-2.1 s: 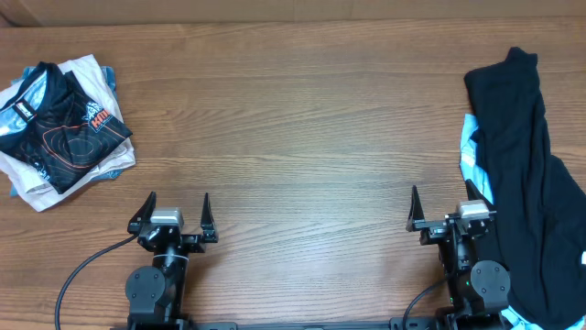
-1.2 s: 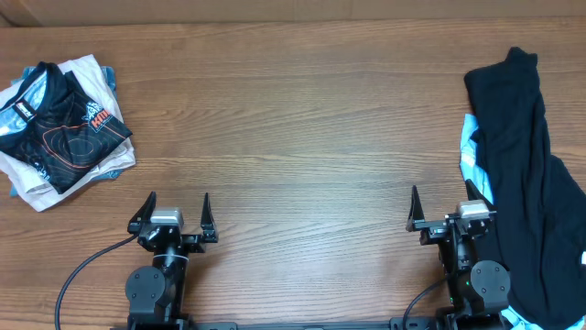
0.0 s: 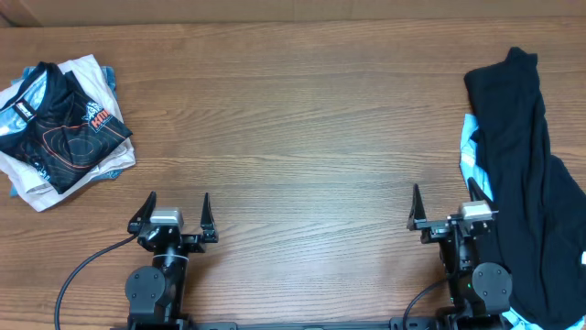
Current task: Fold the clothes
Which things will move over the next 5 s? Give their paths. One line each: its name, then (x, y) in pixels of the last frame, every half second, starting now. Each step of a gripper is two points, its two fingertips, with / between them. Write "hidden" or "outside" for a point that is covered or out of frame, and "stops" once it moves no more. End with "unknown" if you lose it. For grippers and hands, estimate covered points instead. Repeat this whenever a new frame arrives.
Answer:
black t-shirt: (531, 188) (531, 188) (531, 188) (531, 188) (531, 188) (531, 188) (529, 185) (526, 180) (516, 138) (478, 125) (406, 127)
robot's left gripper: (157, 194)/(206, 194) (158, 197)/(205, 194) (152, 183)/(201, 178) (159, 163)/(207, 157) (163, 163)/(211, 158) (163, 160)/(211, 155) (164, 160)/(212, 156) (164, 161)/(212, 156) (164, 157)/(211, 153) stops
robot's right gripper: (417, 185)/(468, 180) (427, 181)/(477, 182) (428, 165)/(479, 171) (411, 155)/(458, 159) (472, 185)/(511, 216) (466, 217)/(490, 248) (475, 238)/(485, 251) (491, 233)/(491, 233) (536, 111)/(536, 111) (381, 90)/(381, 89) (286, 101)/(286, 101)

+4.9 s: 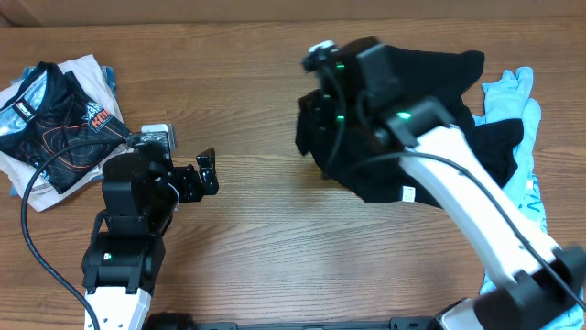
black t-shirt: (412, 128) (383, 127) (368, 131) (368, 131) (368, 131) (353, 126) (323, 118) (305, 113) (299, 112) stops
robot's left gripper: (163, 156)/(211, 151) (163, 155)/(211, 151) (185, 136)/(223, 135) (241, 158)/(270, 150) (255, 145)/(265, 138) (251, 127)/(251, 127) (138, 67)/(168, 43) (221, 159)/(257, 139) (277, 211)/(306, 190) (281, 215)/(305, 192) (283, 207)/(300, 190)
robot's right gripper: (300, 106)/(300, 105) (242, 83)/(278, 60) (371, 91)/(415, 98) (407, 107)/(452, 120) (407, 108)/(452, 122) (407, 111)/(452, 125) (407, 111)/(452, 125) (407, 113)/(452, 127) stops

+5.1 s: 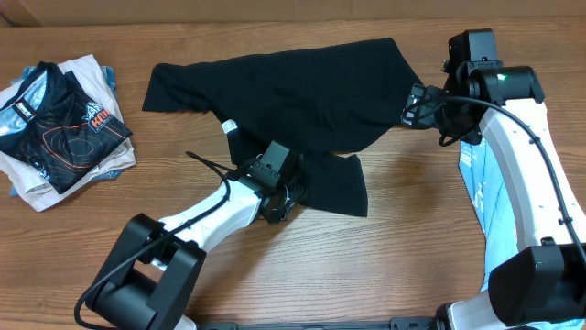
black t-shirt: (299, 112) (297, 114) (279, 128) (272, 134) (272, 134) (272, 134) (272, 140) (271, 144) stops
robot's left gripper: (285, 206)/(300, 190) (285, 203)/(285, 203) (173, 191)/(173, 191) stops
robot's right gripper: (407, 116)/(453, 130) (407, 116)/(453, 130) (407, 117)/(452, 130) (397, 135)/(438, 147) (395, 162)/(420, 170) (395, 166)/(417, 173) (415, 198)/(415, 198) (405, 145)/(431, 153) (401, 151)/(423, 158) (386, 147)/(402, 153) (386, 148)/(402, 154)

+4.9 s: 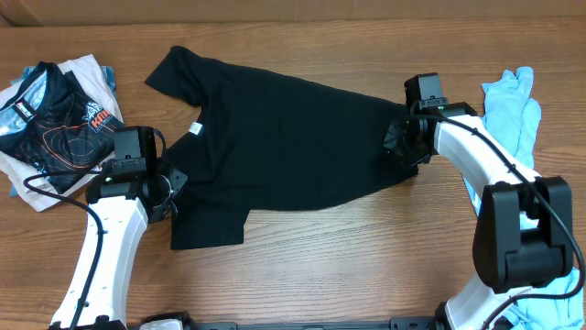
black t-shirt: (271, 146) (271, 146) (271, 146) (270, 120) (292, 122) (287, 126) (271, 102) (283, 53) (292, 81) (300, 110) (302, 125)
robot's left gripper: (173, 190)/(173, 190) (173, 190)/(173, 190) (173, 190)/(173, 190) (167, 154)/(167, 154) (123, 88)/(123, 88) (61, 84)/(61, 84) outside outside (206, 133)/(206, 133) (188, 187)/(188, 187) (176, 213)/(176, 213)
robot's right gripper: (386, 146)/(402, 152) (390, 154)/(397, 157) (395, 159)/(395, 159) (421, 128)/(421, 128) (485, 82)/(485, 82) (550, 52)/(550, 52) (464, 6)/(465, 6) outside (460, 105)/(461, 105) (450, 167)/(450, 167) (446, 189)/(446, 189)

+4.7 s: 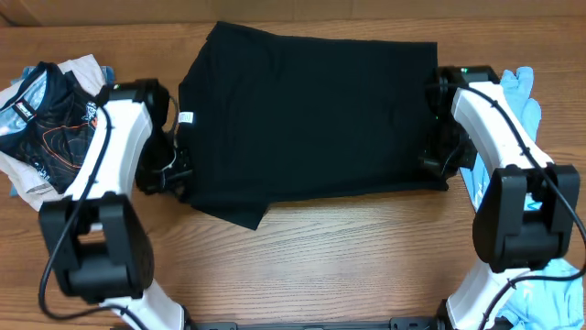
black t-shirt: (304, 121) (301, 128) (299, 135) (298, 140) (299, 142) (299, 142) (299, 142) (298, 140) (298, 135) (298, 129) (298, 129)
robot's left gripper: (181, 196)/(181, 195) (171, 217)/(171, 217) (169, 204)/(169, 204) (184, 174)/(185, 173) (187, 178)/(188, 178) (188, 180)/(188, 180) (188, 180)/(188, 180) (185, 174)/(185, 174) (180, 155)/(180, 155) (178, 137)/(178, 137) (185, 136)/(185, 136)
robot's right gripper: (445, 179)/(445, 179) (451, 189)/(451, 189) (450, 186)/(455, 187) (437, 163)/(439, 163) (415, 176)/(435, 182) (404, 179)/(421, 186) (411, 183)/(415, 185) (426, 184)/(426, 185) (447, 152)/(448, 152) (447, 145)/(447, 145) (440, 143)/(441, 143)

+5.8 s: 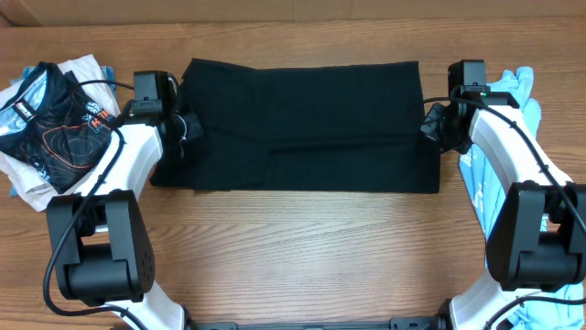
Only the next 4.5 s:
black t-shirt: (298, 129) (295, 129) (291, 129) (291, 129) (290, 133) (290, 137) (292, 162) (294, 173) (291, 170) (290, 170)
robot's left gripper: (193, 128)/(193, 128) (183, 137)/(183, 137) (168, 147)/(186, 137) (155, 172)/(193, 154) (168, 182)/(193, 169) (171, 192)/(193, 181) (167, 232)/(189, 221) (159, 240)/(187, 225) (149, 202)/(180, 186) (144, 125)/(183, 112)
robot's right gripper: (436, 137)/(437, 137) (434, 135)/(440, 139) (431, 137)/(443, 144) (430, 159)/(446, 167) (417, 175)/(433, 183) (422, 187)/(423, 187) (433, 229)/(433, 229) (432, 224)/(436, 226) (437, 205)/(448, 212) (438, 153)/(462, 165)

